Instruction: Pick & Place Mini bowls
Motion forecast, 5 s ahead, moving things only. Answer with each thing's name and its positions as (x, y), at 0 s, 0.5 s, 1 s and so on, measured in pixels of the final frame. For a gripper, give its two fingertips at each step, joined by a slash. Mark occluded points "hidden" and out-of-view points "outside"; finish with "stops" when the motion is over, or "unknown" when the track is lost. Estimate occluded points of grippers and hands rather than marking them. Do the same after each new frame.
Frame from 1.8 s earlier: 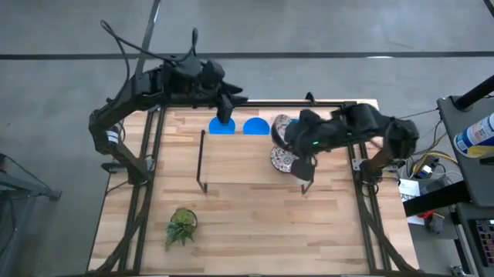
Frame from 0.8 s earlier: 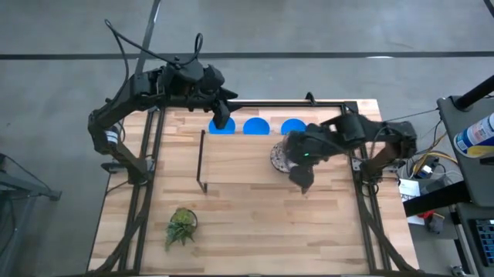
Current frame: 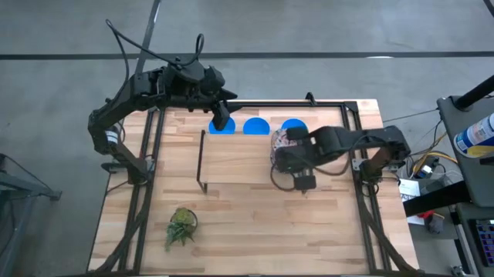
floral patterned mini bowl: (287, 145) (288, 151) (289, 154) stops
robot's left gripper: (236, 96)/(241, 105) (236, 96)/(240, 105) (236, 96)/(240, 105) (236, 96)/(240, 105) (230, 100)/(235, 109) (221, 86)/(228, 93) (218, 90)/(225, 95) (217, 95)/(225, 98) stops
robot's right gripper: (291, 161)/(291, 161) (292, 168)/(292, 167) (294, 171)/(293, 168) (289, 171)/(288, 162) (286, 145)/(288, 138) (295, 111)/(297, 105) (297, 91)/(299, 86) (301, 107)/(305, 104) (306, 121)/(310, 119) (305, 129)/(309, 128) (303, 131)/(306, 129)

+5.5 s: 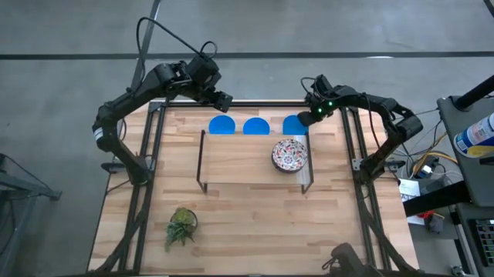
blue mini bowl: (295, 128) (293, 89) (282, 62) (270, 50) (262, 48) (256, 52) (251, 57) (241, 89) (230, 129) (229, 147) (228, 151)
robot's left gripper: (218, 98)/(226, 102) (225, 90)/(233, 93) (238, 59)/(245, 65) (241, 41)/(248, 48) (236, 38)/(245, 44) (236, 39)/(239, 41) (236, 48)/(236, 48) (236, 86)/(236, 86) (227, 120)/(227, 120) (226, 137)/(226, 137) (224, 140)/(224, 140)
robot's right gripper: (303, 124)/(303, 124) (302, 84)/(302, 84) (293, 53)/(293, 53) (283, 34)/(283, 34) (272, 37)/(272, 37) (270, 37)/(270, 37) (267, 38)/(272, 33) (260, 37)/(269, 26) (265, 35)/(274, 24) (266, 41)/(275, 31) (266, 43)/(275, 33)

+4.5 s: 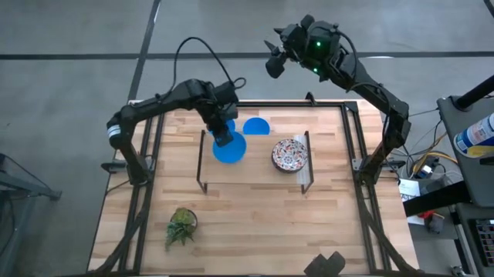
blue mini bowl: (222, 128) (222, 128) (222, 128) (222, 128) (222, 128) (222, 128) (223, 128) (223, 128) (226, 116) (230, 106) (231, 131)
robot's left gripper: (226, 137)/(226, 137) (224, 140)/(224, 140) (226, 139)/(227, 141) (229, 127)/(232, 132) (212, 102)/(217, 106) (211, 112)/(215, 114) (208, 122)/(213, 124) (210, 123)/(212, 124) (215, 111)/(215, 111) (215, 94)/(215, 94) (222, 116)/(222, 116)

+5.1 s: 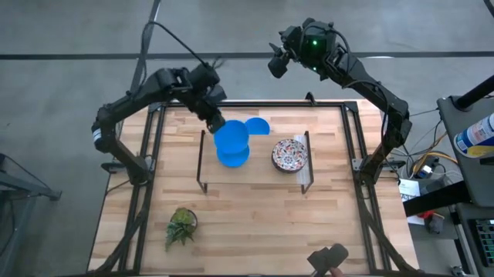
blue mini bowl: (232, 137) (232, 146) (232, 148) stops
blue mini bowl: (256, 130) (256, 130) (256, 130) (256, 130) (256, 130) (256, 130) (256, 130) (256, 130) (256, 130) (255, 119) (251, 115)
robot's left gripper: (223, 122)/(223, 122) (225, 131)/(225, 131) (225, 135)/(225, 135) (228, 127)/(231, 130) (238, 93)/(242, 96) (237, 84)/(241, 85) (236, 84)/(240, 85) (234, 88)/(238, 89) stops
robot's right gripper: (270, 45)/(278, 35) (270, 44)/(279, 35) (270, 45)/(279, 35) (270, 53)/(278, 44) (271, 59)/(279, 50) (269, 81)/(275, 74) (263, 107)/(268, 103) (265, 121)/(270, 117) (265, 127)/(270, 123) (265, 123)/(266, 123) (260, 100)/(260, 100)

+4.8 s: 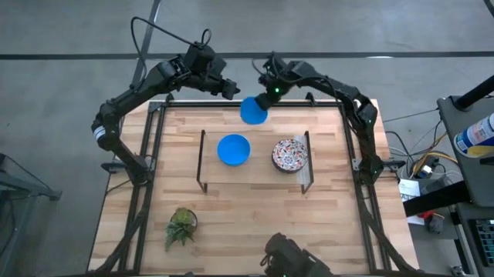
blue mini bowl: (254, 111) (248, 120) (241, 129) (236, 138) (234, 145) (233, 148) stops
robot's left gripper: (234, 88)/(238, 90) (228, 84)/(232, 86) (212, 90)/(216, 92) (211, 95)/(215, 97) (211, 97)/(215, 99) (211, 97)/(215, 99) (212, 107)/(212, 107) (196, 109)/(196, 109) (189, 129)/(189, 129) (187, 132)/(187, 132) (187, 135)/(187, 135)
robot's right gripper: (261, 107)/(261, 107) (256, 103)/(256, 103) (245, 125)/(245, 125) (245, 131)/(245, 131) (243, 137)/(243, 137) (238, 136)/(242, 131) (241, 135)/(241, 135) (236, 131)/(236, 131) (275, 139)/(275, 139) (298, 143)/(298, 143) (313, 151)/(313, 151)

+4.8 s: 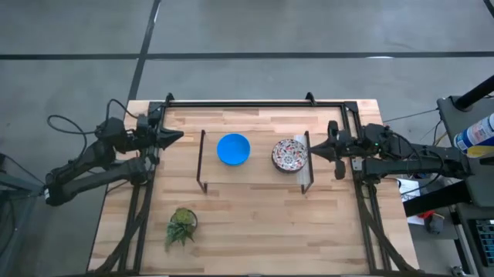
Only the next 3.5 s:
robot's left gripper: (188, 133)/(188, 133) (182, 137)/(182, 137) (185, 141)/(185, 141) (189, 142)/(189, 142) stops
robot's right gripper: (307, 150)/(307, 149) (320, 152)/(320, 152) (317, 155)/(317, 155) (312, 159)/(312, 159) stops

